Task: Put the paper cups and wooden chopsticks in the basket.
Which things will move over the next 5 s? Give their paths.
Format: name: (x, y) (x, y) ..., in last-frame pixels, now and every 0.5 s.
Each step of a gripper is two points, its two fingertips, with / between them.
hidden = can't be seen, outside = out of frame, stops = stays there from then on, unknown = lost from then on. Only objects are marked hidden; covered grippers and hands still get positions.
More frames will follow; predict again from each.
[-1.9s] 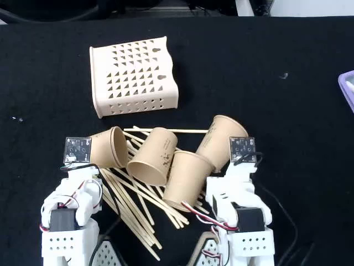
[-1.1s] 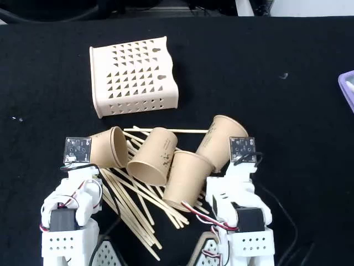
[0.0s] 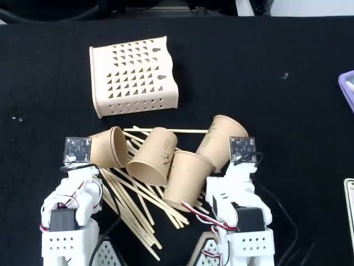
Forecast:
beige perforated plastic basket: (134, 77) (134, 77) (134, 77) (134, 77) (134, 77) (134, 77) (122, 76) (92, 73) (62, 71) (56, 70) (56, 70)
brown paper cup: (152, 156) (152, 156) (150, 156) (143, 150) (144, 150) stops
brown paper cup: (221, 143) (221, 143) (221, 143) (215, 131) stops
brown paper cup: (188, 181) (188, 181) (185, 180) (179, 175) (184, 177) (192, 180) (198, 182) stops
left gripper: (90, 195)/(87, 196) (90, 195)/(87, 196) (49, 194)/(45, 196) (8, 148)/(8, 152) (46, 124)/(44, 129) (88, 101)/(87, 108) (90, 85)/(91, 93) (67, 89)/(68, 97) (43, 92)/(44, 101) outside (19, 43)/(19, 54)
right gripper: (217, 188)/(222, 188) (217, 188)/(222, 188) (213, 188)/(219, 188) (202, 168)/(210, 165) (212, 135)/(228, 128) (216, 101)/(243, 94) (209, 85)/(240, 83) (205, 94)/(231, 94) (201, 103)/(223, 104) stops

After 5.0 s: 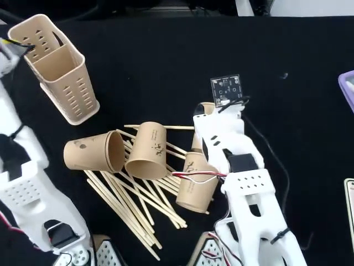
beige perforated plastic basket: (56, 70) (56, 70) (79, 63) (110, 56) (106, 54) (98, 55) (96, 55) (108, 50) (116, 53) (124, 57) (124, 62)
left gripper: (19, 43)/(19, 54) (58, 53)/(66, 68) (71, 63)/(73, 71) (96, 63)/(95, 70) (100, 56)/(97, 65) (91, 57)/(91, 64) (86, 64)/(87, 72) (94, 58)/(92, 66) (100, 59)/(97, 66) (105, 60)/(101, 66) (101, 63)/(98, 69)

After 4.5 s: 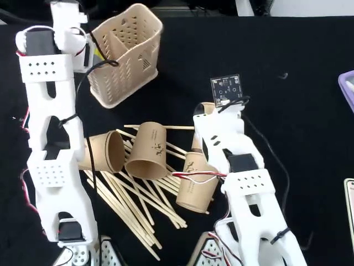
beige perforated plastic basket: (124, 57) (124, 62) (125, 68) (126, 75) (126, 84) stops
left gripper: (105, 60)/(101, 66) (101, 63)/(98, 69) (97, 65)/(95, 71) (95, 70)/(93, 75) (99, 79)/(96, 87) (108, 70)/(98, 84) (93, 78)/(86, 90) (79, 86)/(75, 95) (73, 108)/(70, 119) (75, 135)/(72, 149) (69, 137)/(68, 150)
right gripper: (200, 105)/(221, 106) (200, 105)/(221, 106) (200, 105)/(221, 106) (200, 105)/(221, 106) (200, 105)/(221, 106) (202, 104)/(223, 106) (210, 101)/(233, 103) (218, 99)/(243, 100) (203, 111)/(225, 110) (170, 139)/(188, 132) (165, 155)/(179, 146)

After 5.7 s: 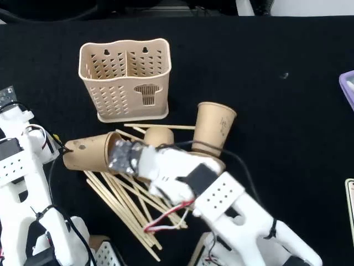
brown paper cup: (154, 155) (148, 171) (154, 100) (146, 36) (143, 56) (146, 64) stops
brown paper cup: (213, 129) (213, 129) hidden (213, 129) (213, 129) (213, 130) (213, 133) (213, 137) (213, 138) (218, 120) (216, 77)
brown paper cup: (201, 182) (203, 187) (203, 187) (203, 187) (203, 187) (203, 187) (203, 187) (203, 189) (204, 193) stops
right gripper: (157, 176)/(168, 165) (158, 157)/(163, 154) (171, 81)/(178, 78) (165, 21)/(171, 20) (164, 39)/(174, 37) (193, 46)/(217, 43) (209, 93)/(228, 89) (219, 124)/(232, 121) (221, 127)/(227, 125) (222, 114)/(227, 111) (210, 88)/(214, 84)

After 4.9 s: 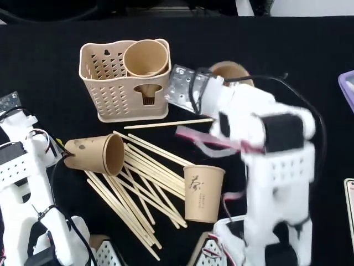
brown paper cup: (228, 86) (170, 40) (155, 47) (152, 50) (149, 54) (147, 57) (146, 59) stops
right gripper: (221, 94)/(226, 90) (164, 62)/(169, 58) (145, 66)/(150, 62) (140, 63)/(147, 57) (135, 59)/(145, 53) (134, 59)/(145, 51) (147, 71)/(158, 62) (166, 93)/(179, 83) (188, 167)/(200, 157) (196, 175)/(205, 166) (201, 177)/(209, 169)

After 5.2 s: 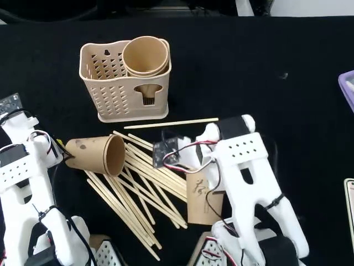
brown paper cup: (205, 196) (204, 198) (209, 147) (220, 134) (232, 135) (238, 117) (227, 81) (168, 28) (154, 42) hidden hidden
bunch of wooden chopsticks: (163, 170) (163, 170) (167, 162) stops
right gripper: (204, 178)/(210, 170) (206, 182)/(209, 177) (207, 147)/(210, 143) (215, 136)/(219, 132) (225, 133)/(229, 129) (228, 121)/(233, 117) (215, 95)/(220, 92) (156, 52)/(162, 48) (141, 62)/(147, 58) (137, 65)/(143, 59) (134, 64)/(141, 57)

